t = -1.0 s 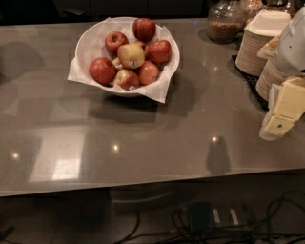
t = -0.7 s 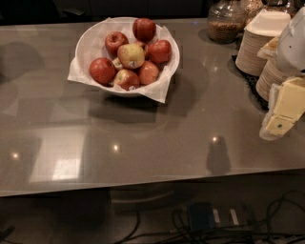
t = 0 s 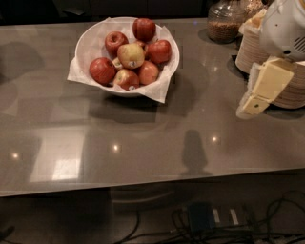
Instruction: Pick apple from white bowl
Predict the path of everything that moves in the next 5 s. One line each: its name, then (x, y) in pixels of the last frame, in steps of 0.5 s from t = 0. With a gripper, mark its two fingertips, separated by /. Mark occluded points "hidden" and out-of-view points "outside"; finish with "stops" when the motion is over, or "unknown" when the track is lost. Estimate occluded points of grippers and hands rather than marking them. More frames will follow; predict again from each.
robot gripper: (242, 115)/(240, 30) (211, 93)/(213, 11) (181, 76)/(185, 0) (155, 65)/(157, 0) (144, 61)/(143, 0) (148, 64)/(144, 1) (151, 67)/(142, 5) (147, 68)/(138, 16) (143, 69)/(134, 28) (138, 69)/(130, 33) (136, 71)/(128, 36)

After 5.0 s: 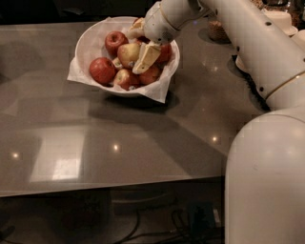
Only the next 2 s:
yellow-green apple: (131, 56) (130, 55) (130, 55) (131, 53) (132, 47)
robot gripper: (136, 71)/(128, 36) (134, 70)/(126, 41) (133, 69)/(125, 43) (133, 67)/(125, 41) (135, 62)/(126, 34)

